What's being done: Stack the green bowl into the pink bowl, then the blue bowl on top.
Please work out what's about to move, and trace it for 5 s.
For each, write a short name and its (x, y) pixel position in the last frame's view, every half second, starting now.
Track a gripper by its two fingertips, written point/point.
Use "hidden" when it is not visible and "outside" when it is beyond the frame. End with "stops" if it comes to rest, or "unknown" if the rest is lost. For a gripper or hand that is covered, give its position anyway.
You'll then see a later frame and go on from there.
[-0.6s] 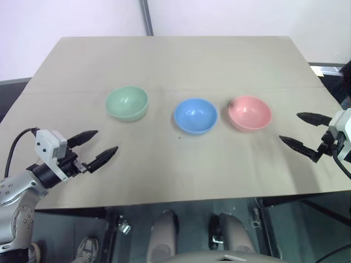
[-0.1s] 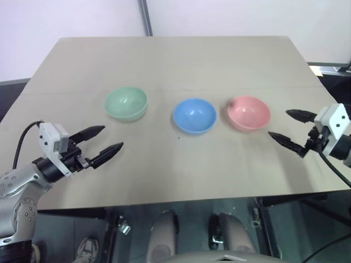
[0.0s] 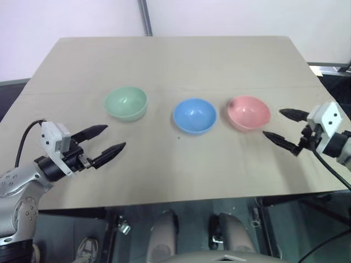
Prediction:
pink bowl: (249, 113) (243, 117) (236, 121) (217, 137) (199, 134) (195, 134) stops
green bowl: (127, 104) (127, 104) (127, 104) (127, 104) (127, 104) (127, 104) (139, 100) (175, 114) (195, 128) stops
blue bowl: (195, 116) (195, 116) (195, 116) (187, 109) (180, 100) (177, 99) (180, 98) (183, 98) (184, 97) (187, 97) (186, 91)
left gripper: (108, 125)/(126, 142) (120, 130)/(136, 150) (131, 135)/(146, 157) (122, 127)/(139, 149) (110, 117)/(131, 138) (126, 104)/(133, 127) (139, 112)/(146, 124) (174, 123)/(174, 135) (171, 109)/(168, 125) (171, 98)/(168, 112) (178, 101)/(177, 109)
right gripper: (279, 111)/(262, 131) (259, 122)/(246, 136) (240, 133)/(230, 140) (219, 148)/(213, 161) (196, 145)/(196, 161) (214, 124)/(210, 142) (233, 119)/(227, 135) (246, 121)/(237, 137) (249, 122)/(240, 137) stops

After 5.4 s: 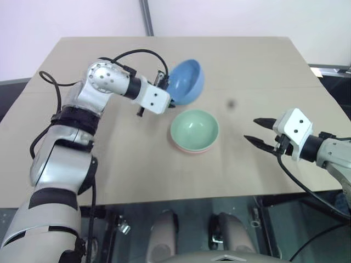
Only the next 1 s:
blue bowl: (185, 82) (192, 114) (192, 127)
left gripper: (174, 101)/(176, 106) (173, 101)/(173, 118) (143, 116)/(152, 138)
right gripper: (253, 120)/(243, 136) (254, 122)/(245, 137) (256, 123)/(245, 143)

